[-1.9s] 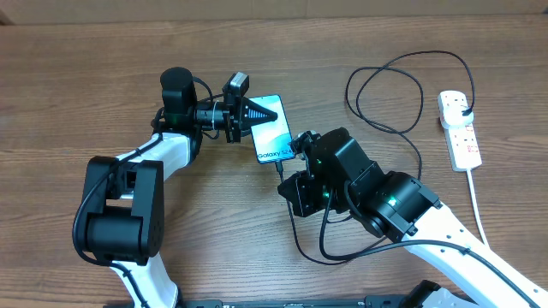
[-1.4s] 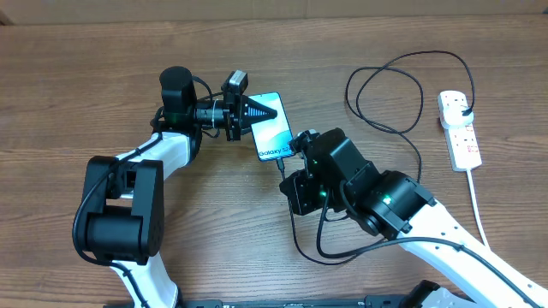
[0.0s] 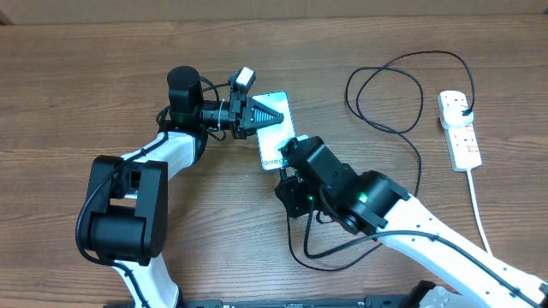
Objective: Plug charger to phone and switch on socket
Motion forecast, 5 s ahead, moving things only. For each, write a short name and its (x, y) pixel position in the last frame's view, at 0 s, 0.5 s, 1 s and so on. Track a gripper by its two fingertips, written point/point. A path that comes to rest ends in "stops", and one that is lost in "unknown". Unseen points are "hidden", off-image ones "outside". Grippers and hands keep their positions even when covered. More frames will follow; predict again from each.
Galaxy smartphone with blue screen: (275, 130) (272, 128) (274, 127) (279, 125) (299, 145) (298, 157) (281, 160) (283, 164) stops
robot's left gripper: (282, 118)/(282, 118) (280, 117)/(280, 117) (280, 114)/(280, 114) (287, 114)/(287, 114) (341, 121)/(341, 121) (293, 149)/(293, 149) (286, 153)/(289, 153) (283, 156)/(292, 154) (281, 154)/(294, 151) (276, 154)/(290, 152) (273, 154)/(288, 152)
robot's right gripper: (279, 192)/(292, 187) (281, 183)/(281, 183) (278, 179)/(278, 179) (265, 188)/(290, 178) (325, 158)/(374, 146) (334, 142)/(386, 136) (315, 139)/(364, 138) stops

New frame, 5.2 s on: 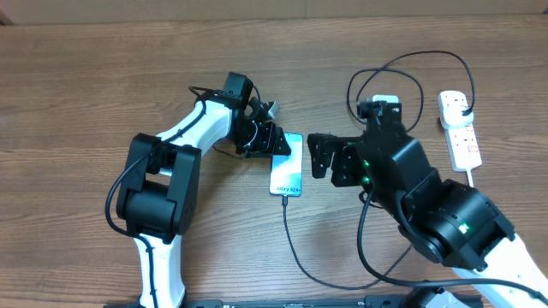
robot's left gripper: (272, 154)/(288, 152) (264, 155)/(285, 153) (234, 151)/(268, 147) (195, 106)/(241, 104) (107, 183)/(171, 172) (104, 184)/(168, 171) (55, 216)/(120, 188) (29, 255)/(93, 225) (8, 301)/(69, 267) outside outside
robot's right gripper: (314, 139)/(363, 138) (302, 135)/(351, 135) (333, 125)/(381, 134) (473, 126)/(479, 133) (492, 123)/(492, 123) (478, 127)/(478, 127) (476, 126)/(476, 126) (468, 128)/(468, 128) (473, 122)/(473, 122) outside outside

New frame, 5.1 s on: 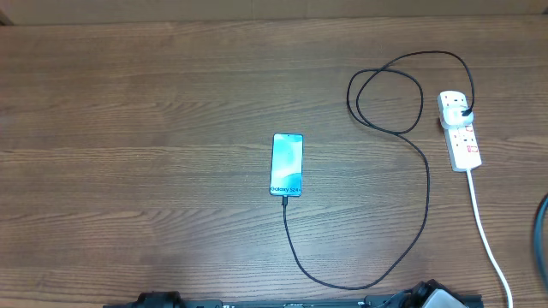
robot's left gripper: outside outside (35, 303)/(80, 281) (106, 191)/(142, 173) (127, 185)/(161, 170) (131, 190)/(166, 174) (133, 188)/(174, 176) (140, 183)/(185, 180) stops

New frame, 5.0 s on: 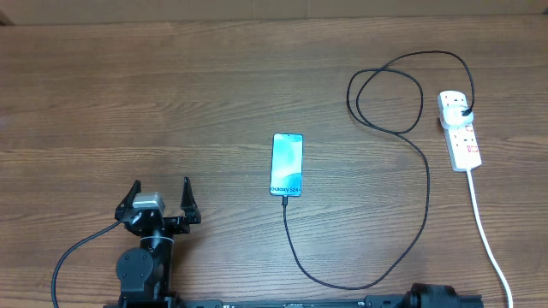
robot's right gripper: outside outside outside (392, 183)/(444, 159) (379, 176)/(423, 163) (383, 175)/(427, 169) (384, 175)/(427, 169) (387, 174)/(431, 169) (393, 173)/(439, 168) stops

